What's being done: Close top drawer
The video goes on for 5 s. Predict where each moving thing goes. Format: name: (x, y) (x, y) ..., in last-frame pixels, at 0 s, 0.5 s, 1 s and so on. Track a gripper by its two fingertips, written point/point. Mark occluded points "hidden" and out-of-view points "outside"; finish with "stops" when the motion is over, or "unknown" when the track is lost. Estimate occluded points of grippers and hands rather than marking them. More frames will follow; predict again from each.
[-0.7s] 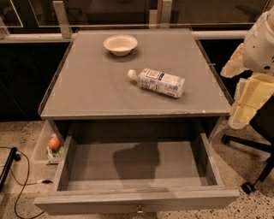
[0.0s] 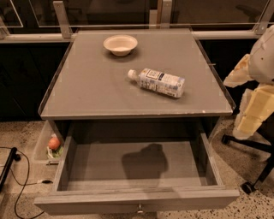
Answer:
grey wooden top drawer: (138, 167) (138, 167) (138, 167) (138, 167) (138, 167) (138, 167) (138, 167) (138, 167) (138, 166) (138, 166) (138, 160)
robot gripper with yellow fingers: (225, 84)/(238, 136) (223, 124)/(232, 158) (221, 165)/(225, 180) (219, 164)/(221, 175) (216, 163)/(218, 169) (205, 182)/(206, 188) (198, 195)/(198, 200) (194, 201)/(194, 207) (193, 201)/(193, 207) (192, 202)/(193, 208) (192, 190)/(195, 213)

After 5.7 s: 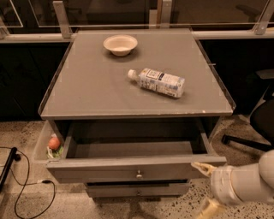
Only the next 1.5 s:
grey wooden top drawer: (137, 148) (137, 144) (137, 140) (137, 138)
robot gripper with yellow fingers: (192, 164)/(197, 217) (182, 160)/(183, 178) (178, 154)/(178, 168) (177, 150)/(179, 172)

